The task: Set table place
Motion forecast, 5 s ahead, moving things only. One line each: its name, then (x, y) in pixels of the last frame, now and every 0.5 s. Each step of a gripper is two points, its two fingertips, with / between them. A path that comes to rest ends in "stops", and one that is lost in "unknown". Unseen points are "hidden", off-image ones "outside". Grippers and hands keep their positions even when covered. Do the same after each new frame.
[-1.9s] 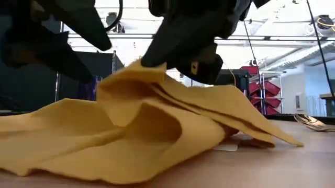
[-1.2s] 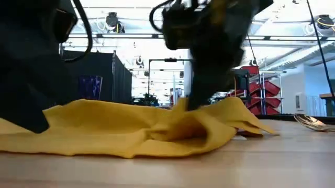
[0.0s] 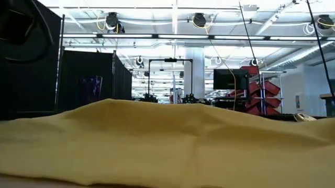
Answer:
left gripper: (0, 144)/(0, 123) (0, 144)/(0, 123) (0, 144)/(0, 123) (0, 144)/(0, 123) (0, 144)/(0, 123) (0, 144)/(0, 123) (0, 143)/(0, 122) (1, 140)/(0, 120) (6, 134)/(4, 114) (12, 134)/(19, 111) (6, 136)/(21, 112)
right gripper: outside outside (242, 61)/(248, 56) (179, 88)/(198, 89) (128, 111)/(157, 115) (128, 112)/(154, 117) (122, 112)/(151, 117) (121, 113)/(149, 117) (124, 114)/(149, 117) (127, 113)/(146, 117) (130, 112)/(144, 115)

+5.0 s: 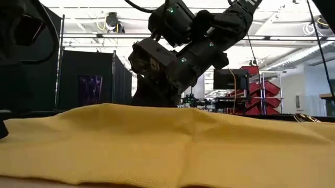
yellow cloth napkin: (165, 146) (166, 145) (167, 145) (165, 148) (162, 151) (161, 151) (162, 150) (163, 146) (163, 153) stops
left gripper: (6, 136)/(21, 112) (32, 135)/(49, 109) (46, 137)/(66, 111) (44, 140)/(68, 116) outside outside outside outside outside outside outside
right gripper: (130, 112)/(144, 115) (147, 108)/(155, 108) (159, 108)/(165, 105) (164, 104)/(184, 97) (168, 100)/(206, 89) (173, 116)/(202, 107) (178, 121)/(198, 119) (185, 113)/(201, 111) (201, 92)/(223, 85) (240, 96)/(239, 77) (279, 99)/(256, 69)

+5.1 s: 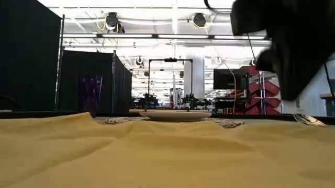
yellow cloth napkin: (163, 154) (165, 153) (166, 152) (166, 152) (166, 152) (166, 152) (164, 151) (160, 147) (156, 143) (160, 147) (163, 150)
right gripper: (287, 100)/(259, 68) (233, 74)/(231, 63) (163, 69)/(199, 73) (133, 90)/(165, 93) (112, 107)/(137, 111) (106, 112)/(126, 119) (100, 110)/(121, 114) (94, 102)/(109, 99) (89, 86)/(105, 83) (102, 97)/(118, 95) (111, 107)/(128, 105)

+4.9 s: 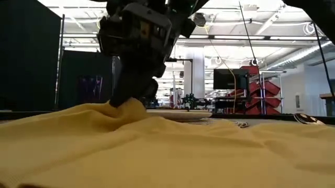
yellow cloth napkin: (163, 150) (164, 151) (164, 151) (164, 151) (163, 151) (162, 150) (161, 143) (169, 133) (178, 129) (167, 121) (159, 112)
white plate: (174, 115) (174, 115) (174, 115) (172, 115) (166, 115) (163, 115) (163, 115) hidden hidden hidden hidden
right gripper: (112, 106)/(128, 104) (106, 110)/(126, 110) (101, 113)/(124, 115) (86, 114)/(118, 117) (82, 114)/(107, 114) (81, 115)/(99, 111) (88, 100)/(104, 96) (111, 75)/(125, 71) (134, 64)/(148, 60) (128, 42)/(146, 39) (117, 24)/(139, 22)

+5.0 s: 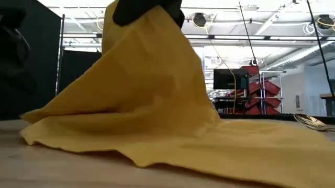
yellow cloth napkin: (159, 112) (155, 108) (151, 103) (149, 102) (148, 101) (147, 101) (146, 100) (153, 106) (160, 112) (165, 113) (159, 102)
left gripper: (34, 91)/(5, 112) (58, 93)/(24, 116) (60, 98)/(21, 122) (60, 99)/(18, 126) (60, 99)/(21, 124) (59, 98)/(29, 117) (58, 97)/(37, 110) (69, 89)/(52, 100) (80, 81)/(67, 90) (101, 48)/(94, 55) (109, 17)/(102, 22)
right gripper: (117, 24)/(139, 22) (115, 18)/(137, 16) (106, 4)/(130, 3) (103, 2)/(127, 0) (101, 3)/(125, 1) (100, 1)/(124, 0) (98, 0)/(123, 0) (116, 4)/(137, 3) (134, 8)/(151, 6) (144, 10)/(158, 8) (143, 17)/(156, 13)

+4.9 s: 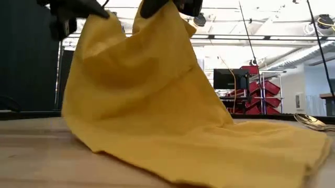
yellow cloth napkin: (165, 110) (135, 70) (139, 61) (144, 52) (144, 48) (139, 50) (133, 52) (125, 69) (127, 83) (145, 94) (162, 105)

